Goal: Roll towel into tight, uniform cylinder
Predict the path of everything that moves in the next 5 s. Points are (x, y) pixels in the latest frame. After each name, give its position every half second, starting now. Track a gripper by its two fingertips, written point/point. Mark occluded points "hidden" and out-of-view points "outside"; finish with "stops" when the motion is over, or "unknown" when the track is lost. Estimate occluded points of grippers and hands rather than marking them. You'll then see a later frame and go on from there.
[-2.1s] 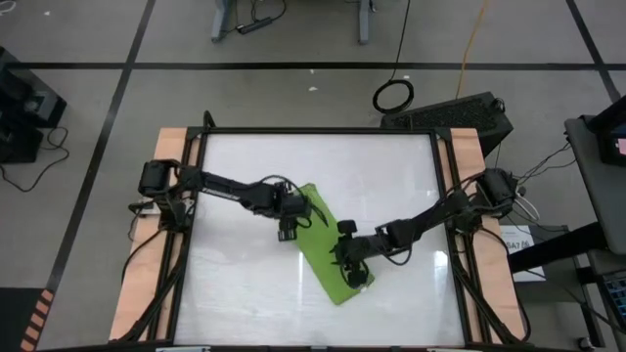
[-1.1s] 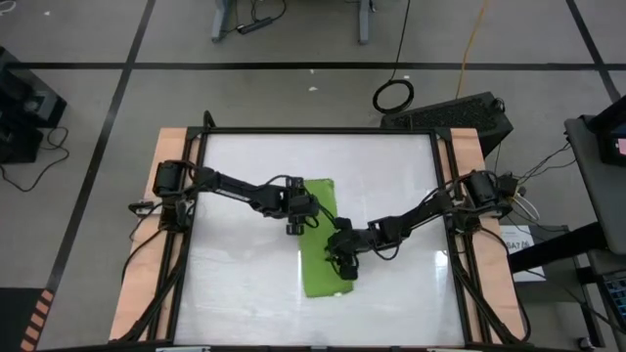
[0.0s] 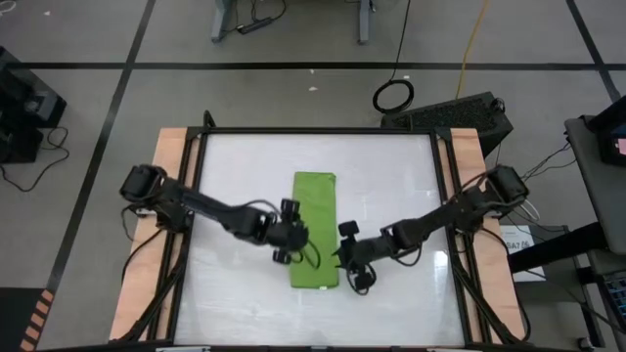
robot's left gripper: (305, 222)/(302, 236) (301, 239)/(300, 254) (293, 261)/(291, 276) (279, 271)/(278, 286) (281, 289)/(280, 305) (288, 283)/(286, 297) (293, 277)/(290, 290) (297, 274)/(294, 287) (300, 278)/(298, 287) (300, 284)/(300, 284) (302, 284)/(302, 284)
robot's right gripper: (335, 265)/(332, 256) (340, 267)/(338, 257) (355, 287)/(352, 277) (363, 296)/(361, 286) (353, 312)/(351, 302) (341, 303)/(340, 293) (336, 291)/(334, 283) (335, 284)/(333, 275) (334, 277)/(334, 277) (334, 281)/(334, 280) (336, 286)/(336, 286)

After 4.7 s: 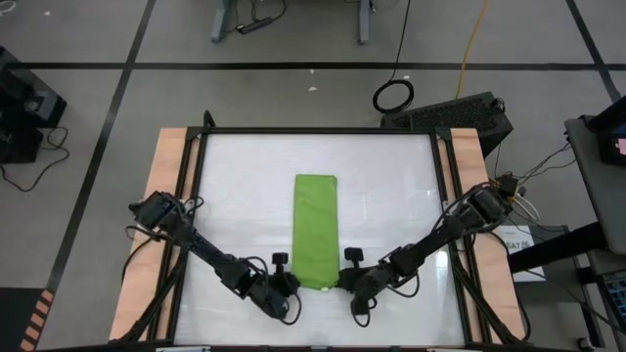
robot's left gripper: (301, 283)/(301, 284) (302, 284)/(302, 285) (300, 281)/(300, 281) (298, 280)/(298, 280) (298, 281)/(298, 282) (300, 281)/(300, 282) (300, 282)/(300, 282) (300, 284)/(300, 285) (301, 283)/(302, 285) (303, 276)/(301, 288) (307, 294)/(301, 309)
robot's right gripper: (335, 284)/(335, 284) (339, 286)/(339, 286) (341, 286)/(341, 286) (342, 289)/(342, 287) (350, 296)/(346, 285) (347, 290)/(343, 285) (344, 289)/(340, 286) (342, 279)/(338, 275) (342, 276)/(341, 276) (347, 288)/(347, 288) (344, 291)/(344, 291)

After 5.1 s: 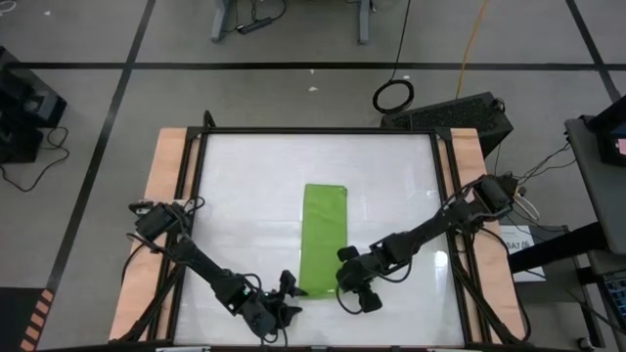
robot's left gripper: (308, 295)/(302, 309) (306, 285)/(302, 298) (305, 288)/(303, 293) (306, 301)/(305, 301) (308, 299)/(308, 299) (309, 296)/(309, 296) (309, 297)/(309, 297) (314, 288)/(308, 301) (305, 295)/(298, 310) (307, 293)/(301, 304) (302, 302)/(296, 307)
robot's right gripper: (343, 291)/(343, 291) (341, 291)/(341, 290) (342, 292)/(342, 292) (350, 293)/(350, 291) (358, 295)/(352, 282) (352, 301)/(347, 290) (346, 297)/(345, 293) (348, 301)/(348, 301) stops

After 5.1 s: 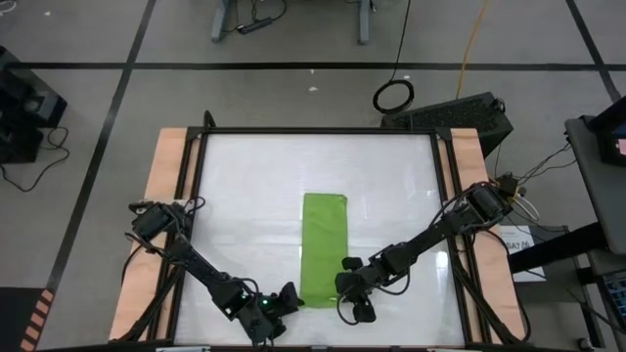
robot's left gripper: (302, 303)/(296, 307) (304, 294)/(300, 298) (304, 292)/(304, 292) (309, 294)/(309, 294) (306, 288)/(306, 288) (304, 290)/(304, 290) (308, 286)/(308, 287) (308, 285)/(308, 285) (308, 286)/(308, 286) (305, 282)/(305, 289) (305, 276)/(303, 286)

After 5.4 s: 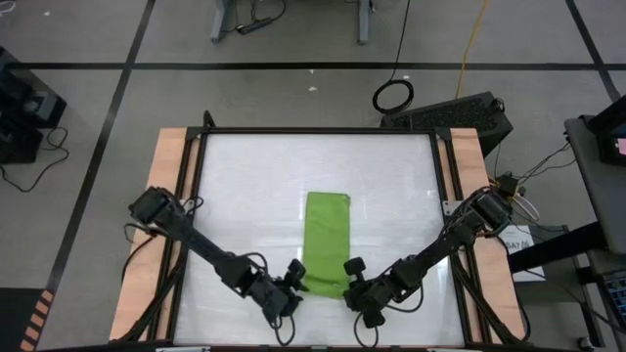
robot's left gripper: (309, 291)/(303, 299) (312, 285)/(304, 296) (309, 283)/(305, 289) (308, 285)/(308, 285) (307, 292)/(307, 292) (304, 289)/(304, 290) (303, 285)/(303, 286) stops
robot's right gripper: (346, 297)/(346, 297) (346, 296)/(346, 296) (346, 297)/(346, 297) (347, 303)/(347, 302) (348, 296)/(348, 296) (345, 303)/(345, 302) (351, 309)/(348, 301) (354, 307)/(350, 301) (345, 305)/(341, 300) (343, 296)/(339, 290) (346, 296)/(342, 289)

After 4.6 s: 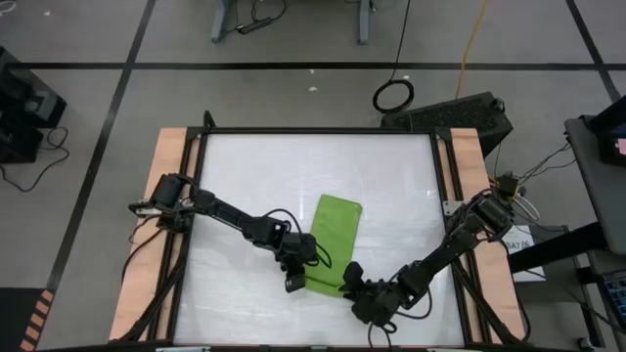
robot's right gripper: (344, 295)/(340, 289) (347, 297)/(343, 290) (348, 300)/(344, 293) (349, 301)/(345, 293) (347, 303)/(343, 295) (346, 303)/(343, 294) (353, 297)/(349, 286) (351, 305)/(347, 291) (349, 299)/(347, 288) (347, 292)/(347, 291) (347, 291)/(347, 290)

